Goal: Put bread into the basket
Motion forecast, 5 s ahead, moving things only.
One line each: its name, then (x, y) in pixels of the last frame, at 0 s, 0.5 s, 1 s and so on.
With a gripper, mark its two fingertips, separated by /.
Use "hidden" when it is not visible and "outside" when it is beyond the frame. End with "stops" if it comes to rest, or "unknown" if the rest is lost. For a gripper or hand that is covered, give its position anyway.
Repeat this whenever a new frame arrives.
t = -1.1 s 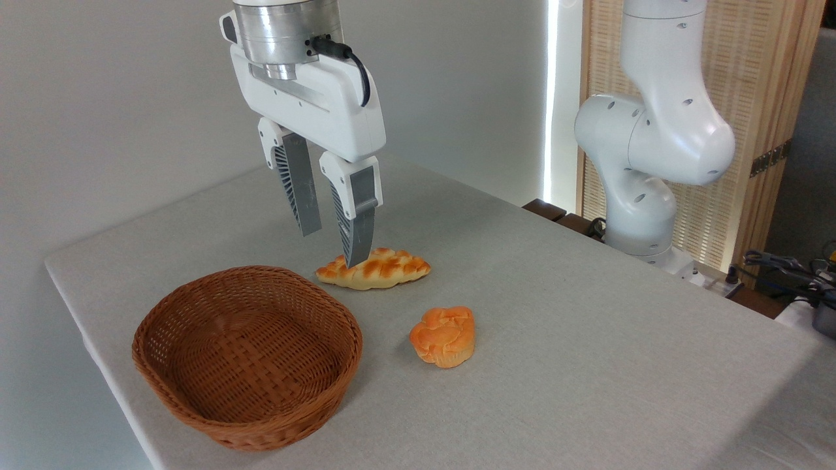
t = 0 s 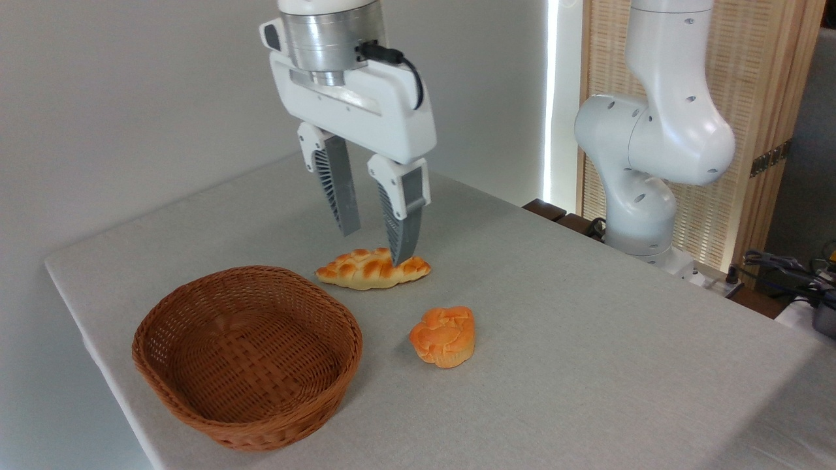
round orange bread bun: (443, 336) (443, 336) (443, 336) (443, 336) (443, 336) (442, 336) (448, 329) (417, 296) (334, 313) (283, 354) (267, 377)
robot gripper: (350, 234)/(400, 265) (380, 249)/(424, 283) (407, 277)/(446, 311) (422, 306)/(457, 339) (435, 319)/(465, 346) (432, 326)/(461, 353) (437, 322)/(461, 342) (406, 287)/(427, 305) (325, 303)/(344, 323) (272, 332)/(290, 360) (258, 328)/(279, 365)

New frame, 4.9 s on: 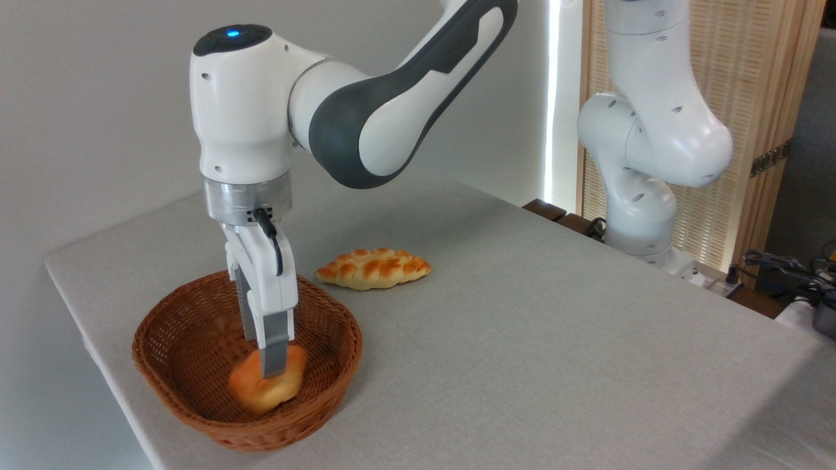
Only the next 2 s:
robot gripper: (253, 339)/(273, 376) (277, 285)/(305, 321) (300, 230)/(336, 265) (319, 208)/(361, 242) (325, 219)/(370, 251)

